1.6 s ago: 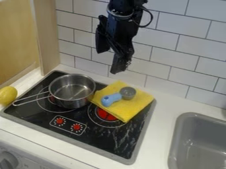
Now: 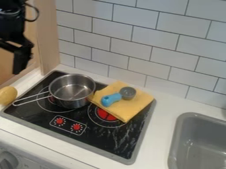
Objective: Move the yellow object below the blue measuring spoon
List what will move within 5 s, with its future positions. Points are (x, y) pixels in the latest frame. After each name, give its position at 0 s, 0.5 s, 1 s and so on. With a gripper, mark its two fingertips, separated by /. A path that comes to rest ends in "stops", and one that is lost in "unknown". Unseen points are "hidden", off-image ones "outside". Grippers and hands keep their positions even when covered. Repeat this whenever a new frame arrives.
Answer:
yellow potato-shaped toy: (7, 96) (7, 96) (7, 96) (7, 96) (6, 96) (6, 96) (5, 89) (8, 71) (38, 54) (74, 62) (93, 87)
black robot gripper: (0, 60)/(16, 73) (0, 70)/(8, 83) (0, 79)/(5, 91) (0, 86)/(11, 97) (0, 90)/(16, 99) (0, 94)/(17, 102) (0, 89)/(16, 96) (2, 73)/(19, 79) (27, 55)/(49, 62) (64, 61)/(85, 71) (85, 84)/(104, 96)

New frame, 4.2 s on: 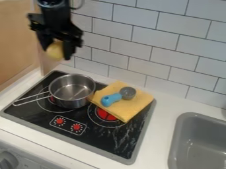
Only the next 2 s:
yellow potato-shaped toy: (56, 51) (83, 71) (100, 97) (108, 117) (109, 120)
black robot gripper: (45, 50)/(67, 59) (74, 69)/(94, 80) (92, 94)/(111, 107) (101, 114)/(118, 128) (100, 116)/(118, 133)

